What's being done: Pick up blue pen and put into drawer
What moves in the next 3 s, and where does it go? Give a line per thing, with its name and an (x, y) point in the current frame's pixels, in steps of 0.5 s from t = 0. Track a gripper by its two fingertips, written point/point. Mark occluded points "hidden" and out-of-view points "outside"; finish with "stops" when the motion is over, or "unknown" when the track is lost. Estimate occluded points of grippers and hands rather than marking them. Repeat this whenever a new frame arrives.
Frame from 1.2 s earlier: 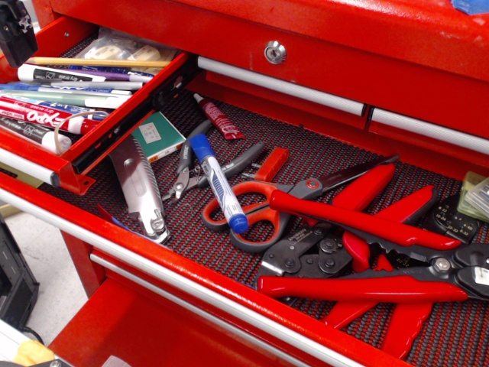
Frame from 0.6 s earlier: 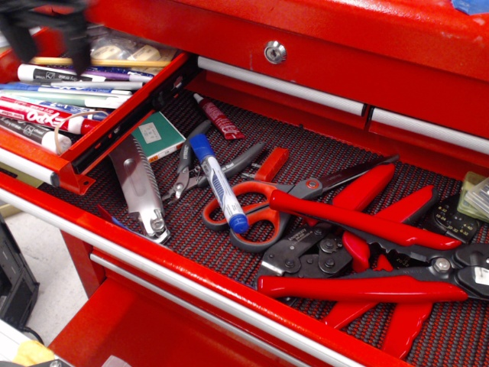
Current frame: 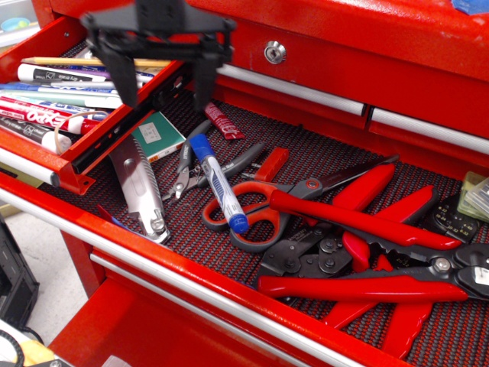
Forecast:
blue and white marker pen: (219, 183) (219, 183) (219, 183) (213, 177) (172, 123) (89, 25) (57, 12)
black robot gripper: (131, 106)/(201, 110) (183, 161)/(246, 152) (192, 194)/(250, 182) (194, 197)/(237, 187) (158, 142)/(188, 139) (72, 45)/(103, 50) (40, 31)/(70, 36)

